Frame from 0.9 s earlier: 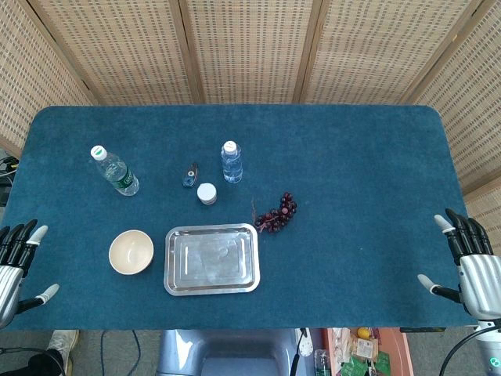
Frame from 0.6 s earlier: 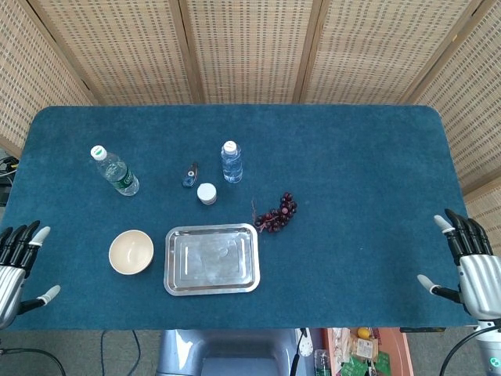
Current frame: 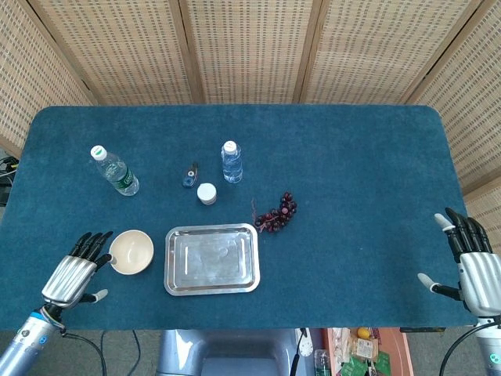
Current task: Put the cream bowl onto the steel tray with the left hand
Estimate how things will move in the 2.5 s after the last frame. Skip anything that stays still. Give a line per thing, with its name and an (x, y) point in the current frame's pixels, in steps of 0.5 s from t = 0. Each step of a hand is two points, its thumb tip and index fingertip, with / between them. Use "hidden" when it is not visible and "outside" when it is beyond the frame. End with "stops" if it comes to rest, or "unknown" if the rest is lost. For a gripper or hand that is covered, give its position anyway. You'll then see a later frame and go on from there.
cream bowl: (131, 252) (131, 252) (128, 249) (154, 249) (183, 252) (204, 256)
left robot hand: (106, 292)/(114, 262) (114, 279)/(121, 262) (117, 269)/(117, 258) (140, 267)/(141, 258) (167, 266)/(169, 260) (186, 269)/(191, 262)

